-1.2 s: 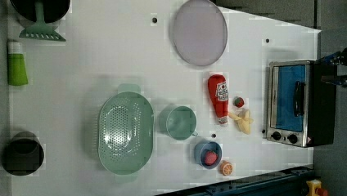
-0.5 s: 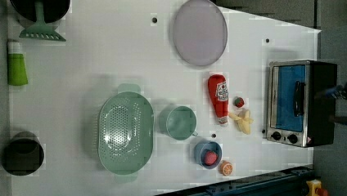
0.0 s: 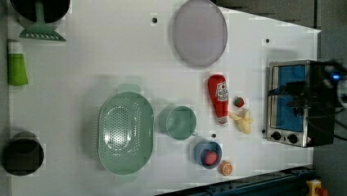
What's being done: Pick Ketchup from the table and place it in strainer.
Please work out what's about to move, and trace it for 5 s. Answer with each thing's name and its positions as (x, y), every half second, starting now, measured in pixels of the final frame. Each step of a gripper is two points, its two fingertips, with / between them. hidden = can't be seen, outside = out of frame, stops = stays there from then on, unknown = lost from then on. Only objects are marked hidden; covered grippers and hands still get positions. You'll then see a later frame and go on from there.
red plush ketchup bottle: (219, 98) (219, 98) (219, 98) (220, 99) (231, 99) (257, 96) (250, 97) (198, 113) (143, 133) (130, 132) (124, 130)
black robot gripper: (268, 93)/(287, 104) (244, 91)/(262, 96) (222, 94)/(239, 95) (211, 100)/(226, 100) (221, 102)/(233, 102) (245, 99)/(257, 100) (236, 100)/(249, 102) (184, 116)/(197, 118) (130, 134)/(143, 136) (120, 130)/(134, 131) (141, 118)/(160, 123)

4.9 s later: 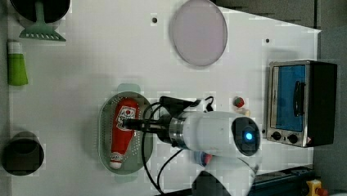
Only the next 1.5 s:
black robot gripper: (123, 124)/(142, 126) (196, 99)/(215, 113) (264, 76)/(283, 101) outside

